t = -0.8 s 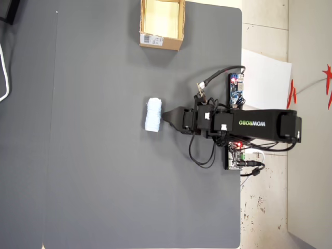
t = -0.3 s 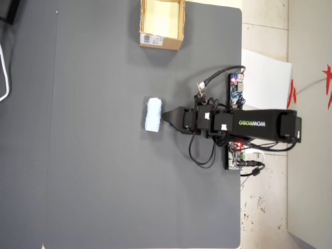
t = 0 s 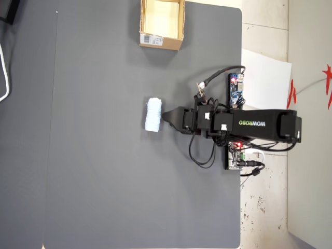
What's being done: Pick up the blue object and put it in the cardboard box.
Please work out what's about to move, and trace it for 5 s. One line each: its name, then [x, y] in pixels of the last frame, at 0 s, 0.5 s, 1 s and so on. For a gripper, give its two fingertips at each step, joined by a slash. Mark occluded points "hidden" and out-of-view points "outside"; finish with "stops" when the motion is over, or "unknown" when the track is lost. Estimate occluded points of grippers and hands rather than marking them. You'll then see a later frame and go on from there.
light blue yarn spool: [154, 115] [154, 115] [154, 115] [154, 115] [154, 115] [154, 115] [154, 115] [154, 115] [154, 115] [153, 82] [153, 50]
black robot gripper: [162, 116]/[165, 118] [162, 116]/[165, 118] [162, 116]/[165, 118] [162, 116]/[165, 118] [162, 116]/[165, 118] [162, 118]/[164, 119] [157, 117]/[161, 118] [150, 115]/[161, 117] [143, 115]/[162, 116] [145, 78]/[159, 84] [147, 41]/[156, 51]

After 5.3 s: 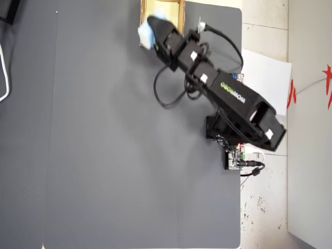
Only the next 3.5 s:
light blue yarn spool: [153, 30] [163, 20] [160, 23] [155, 25] stops
black robot gripper: [148, 19]/[155, 32] [161, 7]/[164, 24] [158, 4]/[160, 24] [152, 25]/[150, 38] [153, 80]/[149, 80] [157, 110]/[160, 111] [161, 115]/[164, 116] [161, 115]/[164, 116]

